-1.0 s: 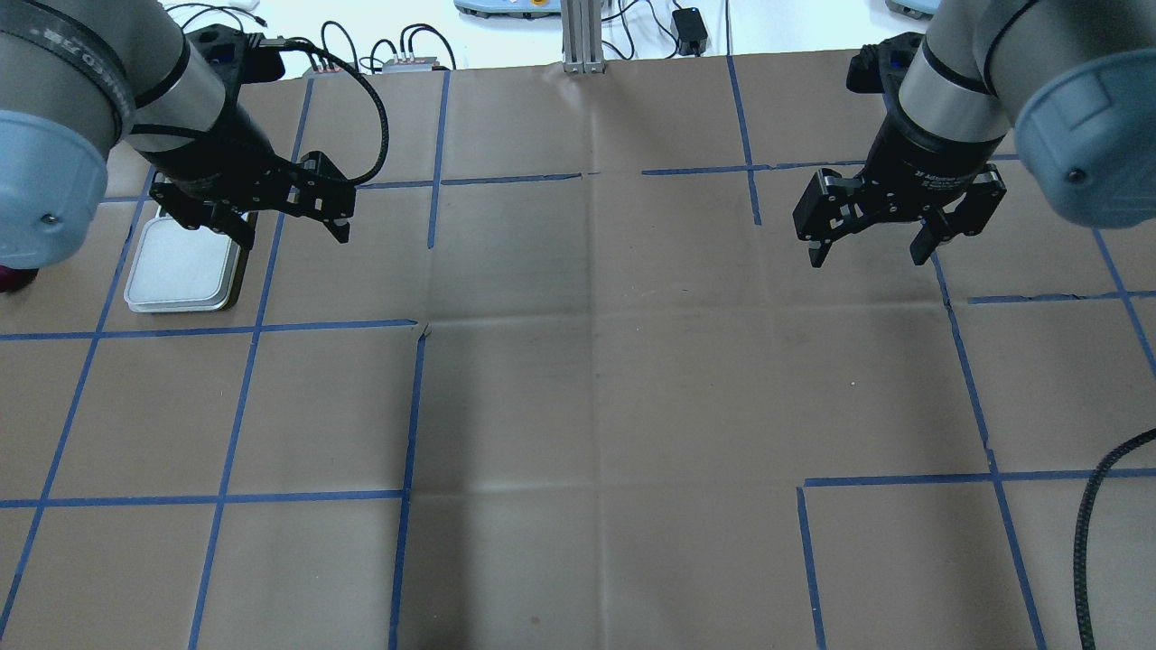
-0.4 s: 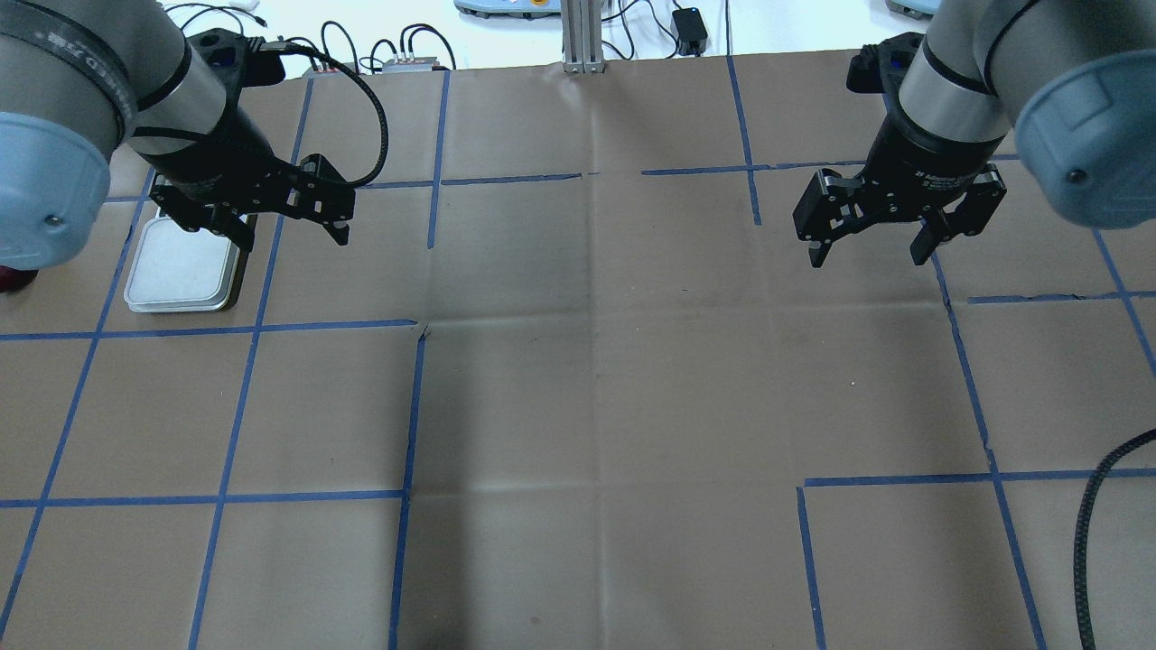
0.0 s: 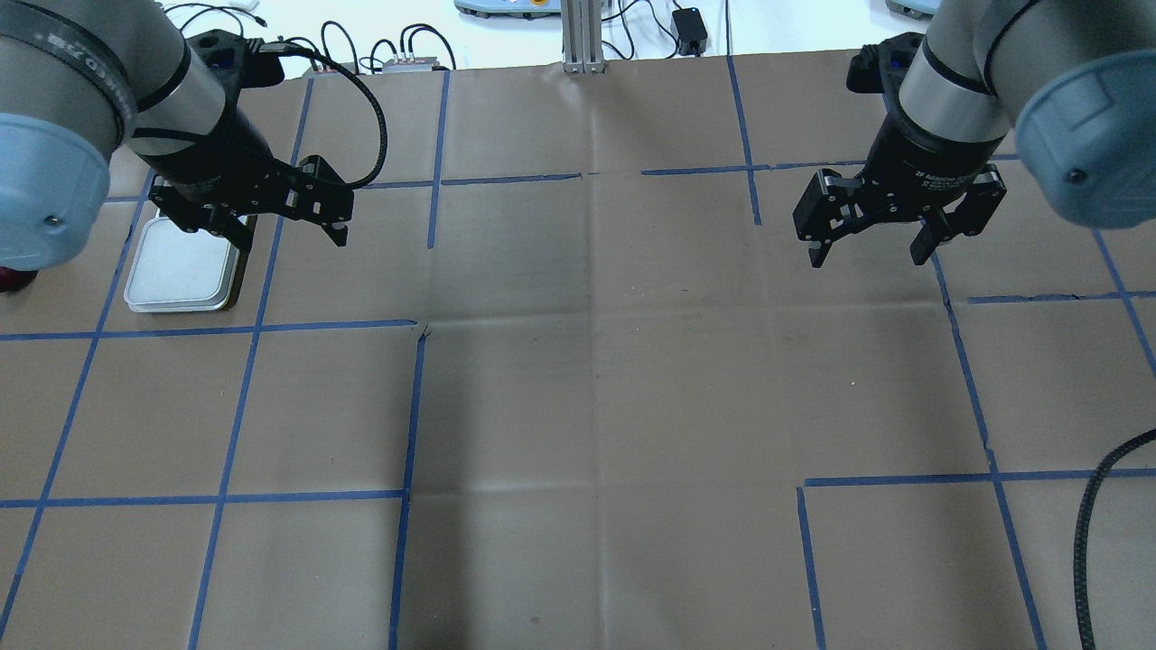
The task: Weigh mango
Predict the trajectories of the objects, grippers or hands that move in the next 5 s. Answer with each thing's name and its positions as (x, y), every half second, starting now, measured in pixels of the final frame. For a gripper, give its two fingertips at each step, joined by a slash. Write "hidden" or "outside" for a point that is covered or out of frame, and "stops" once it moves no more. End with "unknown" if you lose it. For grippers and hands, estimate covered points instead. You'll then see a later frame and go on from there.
red and yellow mango: (13, 255) (13, 255) (13, 255) (13, 255) (13, 255) (13, 255) (13, 255) (13, 255) (24, 250) (66, 227) (114, 225)
left gripper: (246, 249)/(341, 244) (242, 249)/(338, 242) (226, 248)/(320, 239) (125, 254)/(210, 238) (37, 246)/(111, 234) outside outside (0, 259)/(33, 249) (8, 255)/(41, 248) (44, 232)/(85, 226) (89, 227)/(135, 226)

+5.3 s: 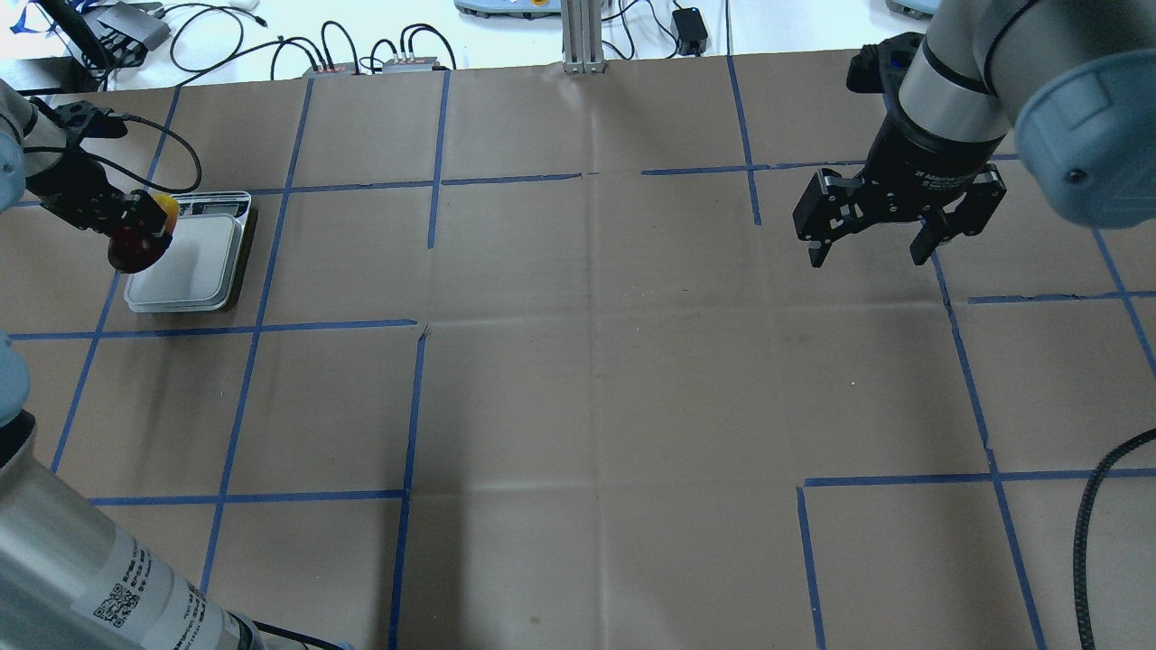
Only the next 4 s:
red and yellow mango: (143, 233) (160, 246) stops
left gripper: (119, 233)/(164, 235) (138, 246)/(183, 247) (118, 226)/(176, 226) (113, 199)/(186, 198) (205, 191)/(291, 186) (248, 190)/(340, 183) (251, 193)/(344, 188) (255, 197)/(348, 193) (257, 199)/(350, 195)

